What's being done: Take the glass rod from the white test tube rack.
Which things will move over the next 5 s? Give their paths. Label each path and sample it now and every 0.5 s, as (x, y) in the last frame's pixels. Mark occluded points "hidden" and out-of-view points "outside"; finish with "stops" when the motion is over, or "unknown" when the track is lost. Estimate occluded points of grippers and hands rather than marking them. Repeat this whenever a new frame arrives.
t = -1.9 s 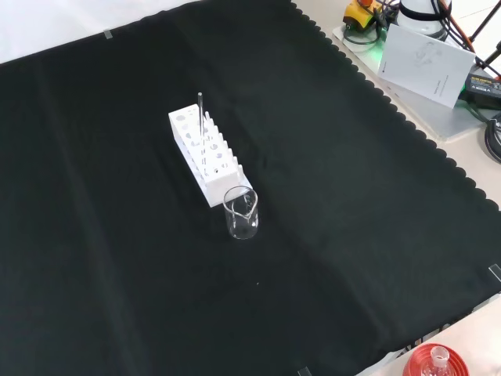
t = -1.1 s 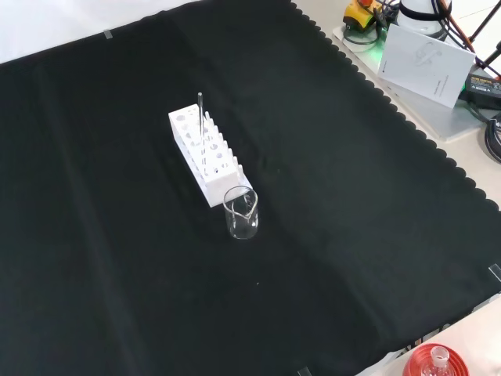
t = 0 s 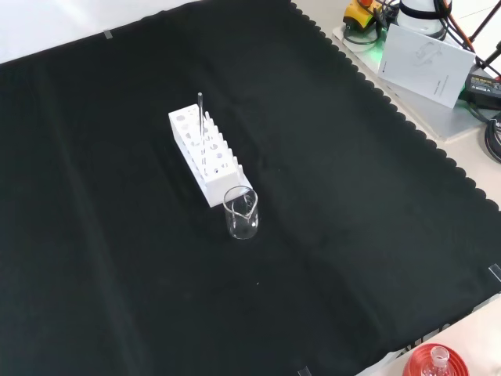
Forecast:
robot's hand: outside outside outside outside outside outside outside (210, 4) (202, 20) (198, 39) (202, 67)

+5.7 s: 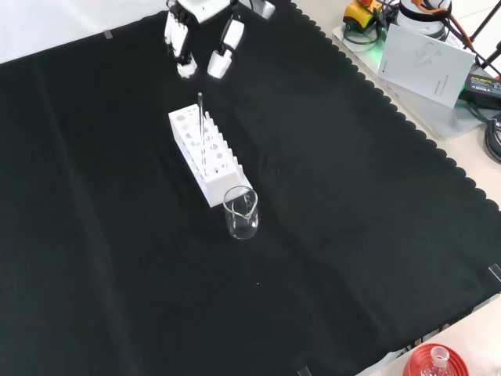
clear glass rod: (202, 134) (202, 134) (202, 134) (202, 134) (201, 133) (200, 131) (200, 131) (200, 130) (198, 128) (193, 124) (193, 117)
robot's hand: (204, 79) (211, 97) (208, 98) (200, 101) (196, 106) (196, 110) (199, 111) (200, 104) (197, 104) (191, 92) (192, 83)

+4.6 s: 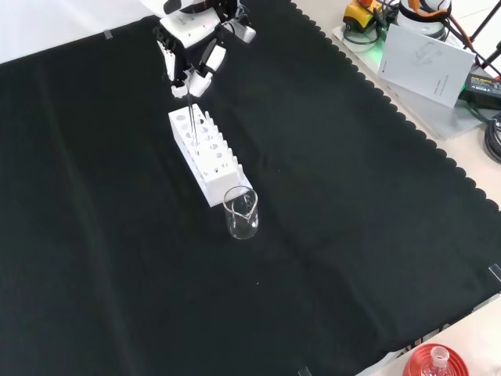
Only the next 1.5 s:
clear glass rod: (193, 123) (194, 115) (198, 103) (202, 87)
robot's hand: (191, 91) (193, 80) (201, 65) (208, 45)

